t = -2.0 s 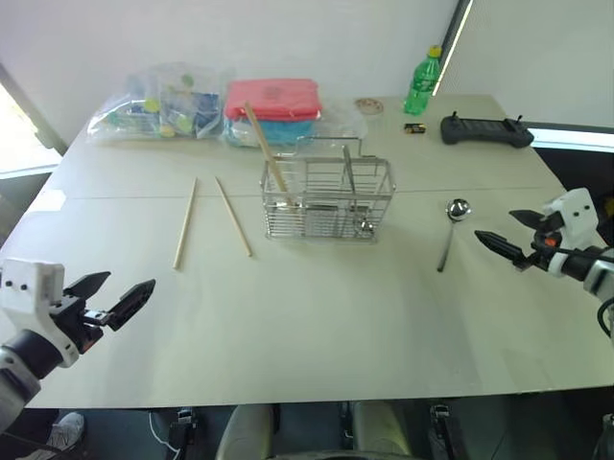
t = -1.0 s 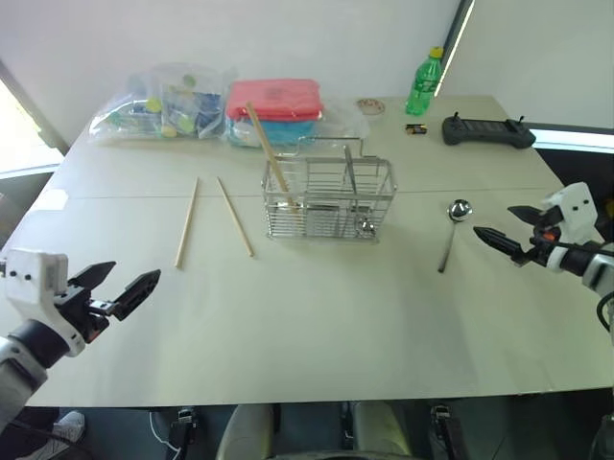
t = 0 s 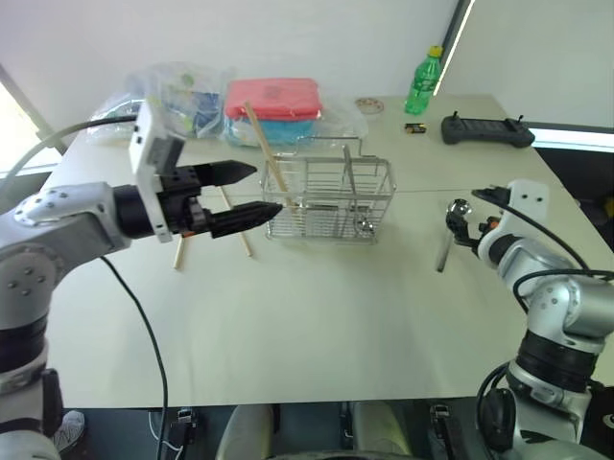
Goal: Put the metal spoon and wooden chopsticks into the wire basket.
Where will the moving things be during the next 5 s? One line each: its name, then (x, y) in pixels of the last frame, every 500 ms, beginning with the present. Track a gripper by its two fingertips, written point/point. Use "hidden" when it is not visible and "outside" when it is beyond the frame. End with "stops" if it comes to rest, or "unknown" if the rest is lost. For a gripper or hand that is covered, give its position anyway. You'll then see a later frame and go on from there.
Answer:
metal spoon: (453, 231) (449, 231) (444, 230) (450, 228) (430, 86) (383, 103) (365, 152) (352, 184) stops
left gripper: (257, 170)/(283, 206) (276, 166)/(301, 206) (285, 161)/(310, 202) (282, 154)/(307, 191) (264, 149)/(294, 180) (246, 146)/(278, 172) (224, 138)/(260, 160) (182, 137)/(219, 148) (175, 161)/(209, 169) (168, 185)/(199, 189) (166, 199)/(193, 202)
right gripper: (483, 203)/(449, 216) (470, 216)/(440, 223) (462, 219)/(435, 222) (456, 219)/(447, 221) (436, 56)/(426, 57) (414, 34)/(392, 45) (433, 27)/(396, 52) (447, 33)/(410, 75) (443, 68)/(409, 104) (439, 104)/(408, 132) (437, 117)/(408, 140)

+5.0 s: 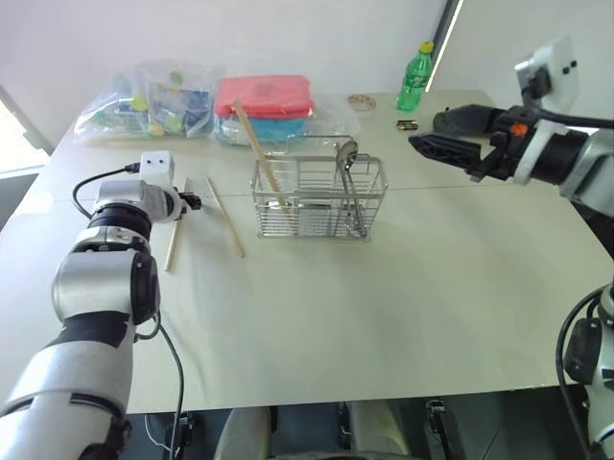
wooden chopstick: (186, 223) (180, 223) (179, 128) (267, 85) (292, 120) (296, 161) (308, 160) stops
wooden chopstick: (233, 218) (233, 218) (233, 218) (233, 218) (233, 218) (233, 218) (233, 218) (233, 218) (230, 212) (216, 183) (201, 154)
left gripper: (166, 199)/(193, 202) (177, 206)/(184, 206) (172, 109)/(179, 110) (266, 49)/(275, 50) (266, 63)/(288, 61) (222, 80)/(262, 76) (179, 148)/(215, 149) (205, 192)/(235, 186) (206, 191)/(230, 185) (197, 164)/(213, 159) (189, 136)/(196, 134)
right gripper: (436, 117)/(408, 139) (437, 119)/(406, 140) (443, 136)/(411, 165) (452, 144)/(419, 170) (454, 146)/(420, 171) (449, 149)/(416, 173) (446, 152)/(413, 177) (442, 154)/(408, 178) (441, 166)/(407, 188) (445, 165)/(411, 187) (449, 164)/(414, 187)

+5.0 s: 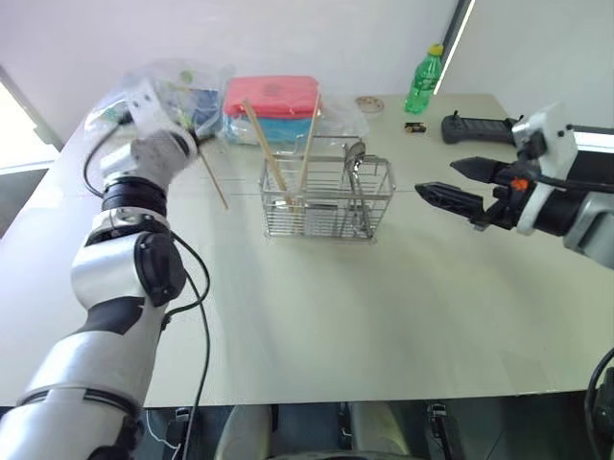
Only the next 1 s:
wooden chopstick: (201, 154) (237, 104) (300, 94)
left gripper: (189, 136)/(196, 134) (231, 75)/(239, 76) (301, 54)/(310, 57)

